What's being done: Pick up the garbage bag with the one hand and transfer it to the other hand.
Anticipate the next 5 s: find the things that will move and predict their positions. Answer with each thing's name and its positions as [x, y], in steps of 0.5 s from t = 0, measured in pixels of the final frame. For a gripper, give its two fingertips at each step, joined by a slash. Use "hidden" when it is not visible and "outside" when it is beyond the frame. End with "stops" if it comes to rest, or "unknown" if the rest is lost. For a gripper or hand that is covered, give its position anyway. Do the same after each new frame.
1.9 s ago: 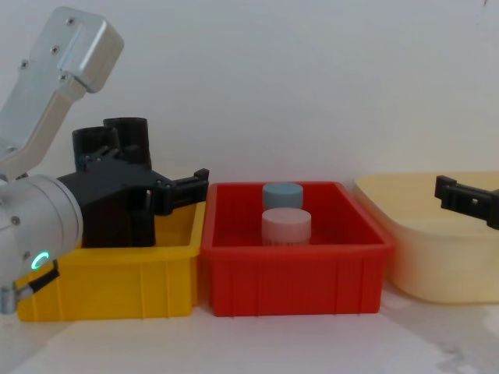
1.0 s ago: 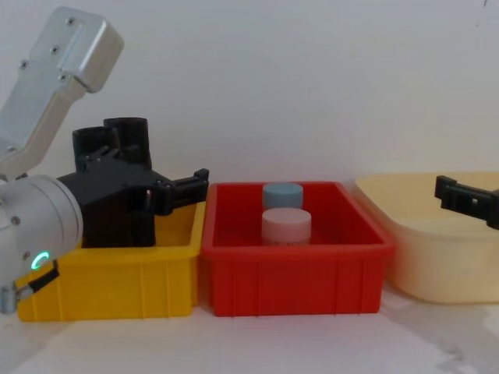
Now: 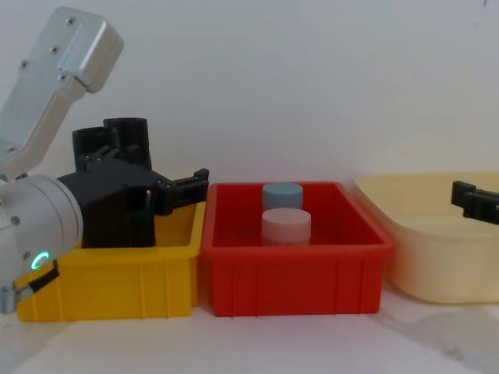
toothpick jar with pink lid: [286, 249] [286, 249] [286, 249] [286, 249] [286, 249] [286, 249] [290, 249] [291, 248] [294, 247] [297, 245] [304, 225]
right gripper: [458, 193]/[497, 171] [402, 194]/[468, 170] [341, 209]/[403, 178] [292, 213]/[352, 180] [272, 222]/[329, 187] [267, 232]/[322, 199] [268, 234]/[320, 203] [268, 237]/[318, 206] [271, 235]/[315, 207] [273, 232]/[311, 208] [280, 211]/[318, 189]

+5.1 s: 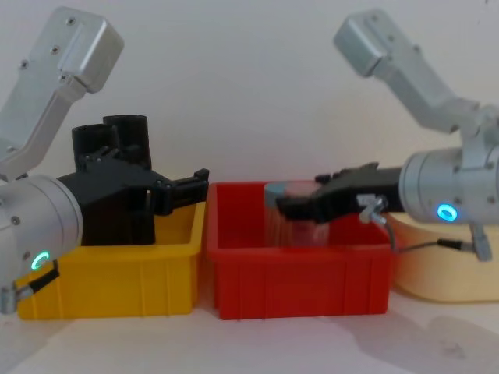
toothpick jar with pink lid: [306, 220] [363, 131] [426, 120] [427, 187] [441, 233] stops
left gripper: [203, 182]/[134, 157] [203, 182]/[134, 157] [203, 182]/[134, 157] [203, 182]/[134, 157] [203, 182]/[134, 157] [205, 179]/[136, 153] [196, 169]/[126, 144] [168, 159]/[95, 136] [122, 156]/[45, 133] [94, 160]/[20, 143] [99, 167]/[36, 156]
right gripper: [281, 206]/[320, 185] [342, 109]/[384, 93] [405, 98]/[448, 84] [411, 145]/[460, 126] [414, 180]/[472, 156] [415, 186]/[473, 161] stops

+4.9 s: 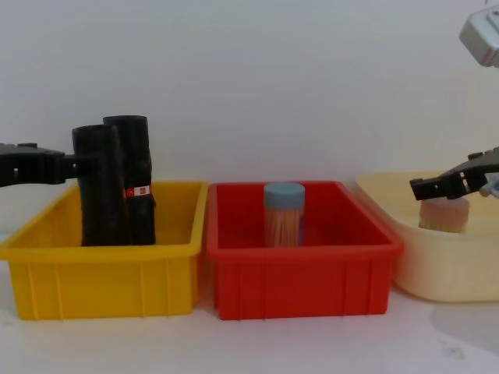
black garbage bag roll: [103, 206] [104, 206] [105, 205] [111, 205] [122, 199] [152, 153] [187, 93] [231, 82] [269, 97] [287, 107] [291, 108]
left gripper: [94, 165]/[30, 154] [118, 172]/[61, 163] [142, 179]/[93, 172] [149, 184]/[122, 178] [154, 177]/[131, 172] [179, 131]/[157, 130] [211, 68]/[187, 72] [255, 56]/[229, 62] [292, 71]/[265, 76] [311, 80]/[283, 84] [315, 82]/[287, 86]
right gripper: [415, 189]/[473, 163] [415, 189]/[473, 163] [415, 189]/[473, 163] [415, 189]/[473, 163] [415, 189]/[473, 163] [415, 189]/[473, 163] [415, 189]/[473, 163] [415, 189]/[473, 163] [412, 183]/[470, 159] [405, 167]/[462, 147] [384, 160]/[437, 145]

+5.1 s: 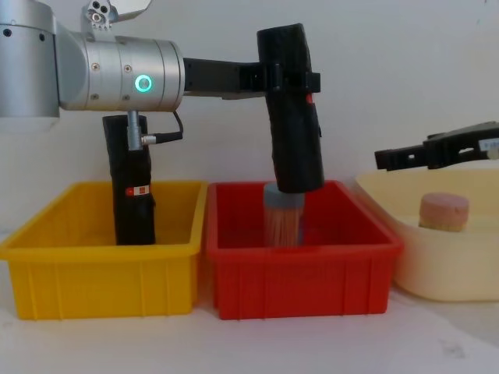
black garbage bag roll: [292, 108] [292, 109] [292, 109] [292, 109] [292, 109] [292, 109] [292, 108] [291, 107] [303, 110] [337, 109] [381, 101]
left gripper: [316, 83]/[288, 86] [317, 83]/[288, 87] [317, 83]/[288, 87] [317, 83]/[288, 87] [317, 83]/[288, 87] [317, 83]/[288, 87] [317, 83]/[288, 86] [317, 82]/[287, 86] [323, 81]/[284, 87] [328, 80]/[281, 88] [331, 80]/[280, 88]
right gripper: [380, 160]/[432, 145] [345, 167]/[393, 153] [316, 162]/[363, 149] [297, 159]/[342, 146] [284, 162]/[327, 148] [271, 164]/[312, 151] [263, 165]/[302, 152] [265, 161]/[297, 151] [274, 159]/[304, 149] [309, 151]/[342, 141] [360, 137]/[395, 127]

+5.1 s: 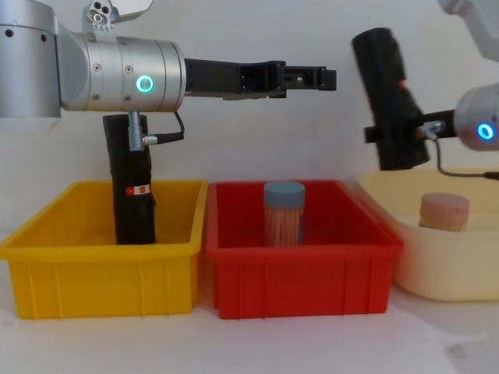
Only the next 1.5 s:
black garbage bag roll: [390, 100] [460, 79] [497, 98] [497, 232]
right gripper: [370, 135]/[406, 125] [435, 115]/[476, 108] [491, 125]/[497, 116] [497, 134]/[497, 121]

